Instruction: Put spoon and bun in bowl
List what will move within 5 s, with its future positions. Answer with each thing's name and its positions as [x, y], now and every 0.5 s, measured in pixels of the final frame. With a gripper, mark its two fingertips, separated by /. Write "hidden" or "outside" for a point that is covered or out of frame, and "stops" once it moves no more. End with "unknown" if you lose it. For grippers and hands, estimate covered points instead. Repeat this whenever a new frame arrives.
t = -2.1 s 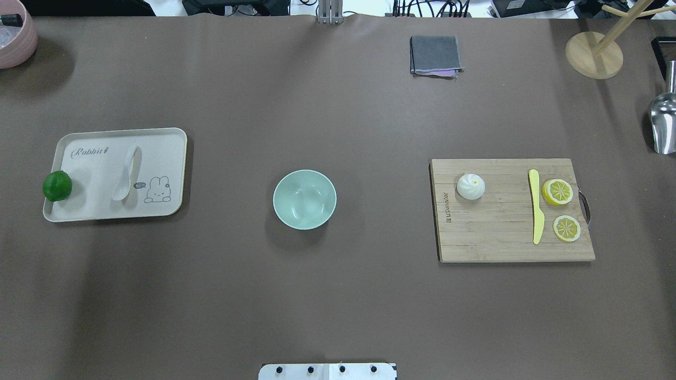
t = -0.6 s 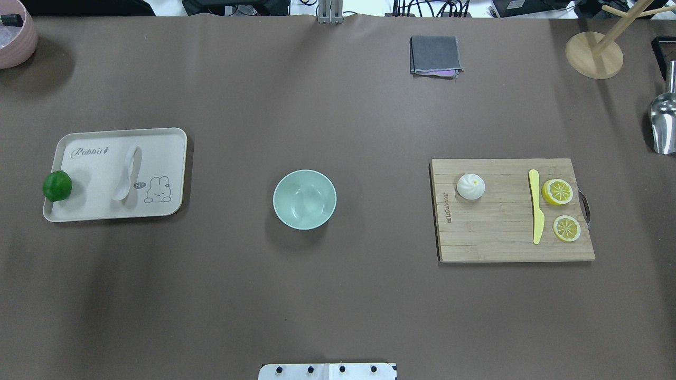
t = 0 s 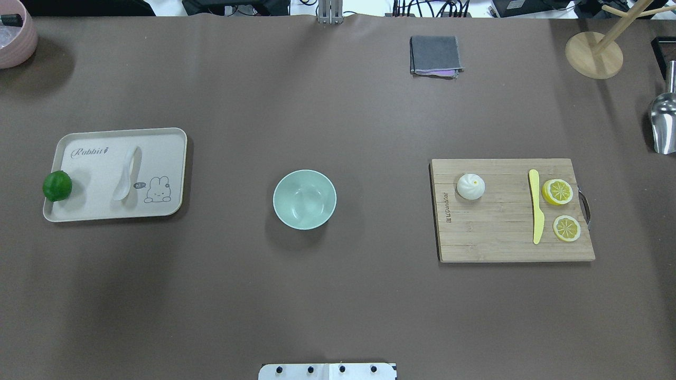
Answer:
white ceramic spoon: [126, 176] [126, 176] [126, 176] [126, 176] [126, 176] [126, 176] [126, 176] [126, 176] [162, 174] [241, 172] [298, 190]
robot's left gripper: outside outside outside outside [50, 151]/[86, 153] [106, 153]/[135, 156] [122, 158]/[144, 161] [130, 164]/[145, 167] [147, 159]/[153, 160] [246, 154]/[253, 154] [302, 172]/[309, 172]
robot's right gripper: outside outside outside [675, 168]/outside [610, 159]/[645, 159] [553, 158]/[589, 159] [525, 165]/[560, 166] [515, 167]/[551, 169] [509, 165]/[544, 168] [480, 175]/[515, 177] [464, 182]/[494, 183]

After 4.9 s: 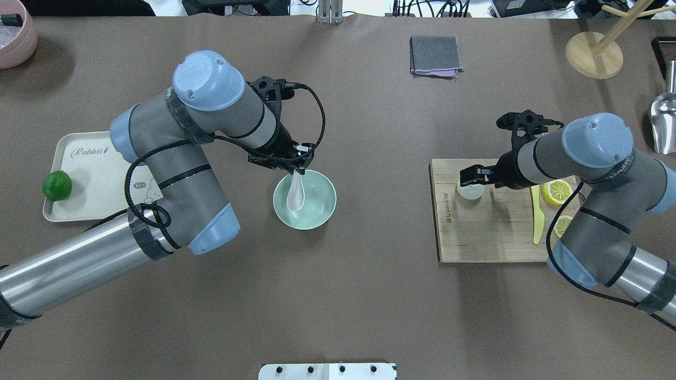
white steamed bun: [471, 187] [464, 186] [424, 176] [323, 193] [307, 197] [305, 210] stops
robot's left gripper: [296, 169]/[303, 169] [297, 170]/[313, 169] [260, 154]/[297, 152] [182, 134]/[217, 136] [164, 130]/[198, 133] [131, 126]/[166, 129] [56, 119]/[92, 126] outside outside outside outside
robot's right gripper: [466, 182]/[499, 183] [464, 181]/[476, 181] [409, 168]/[415, 168] [325, 184]/[330, 185] [314, 180]/[331, 183] [405, 164]/[446, 172] [561, 147]/[602, 148] outside outside outside outside

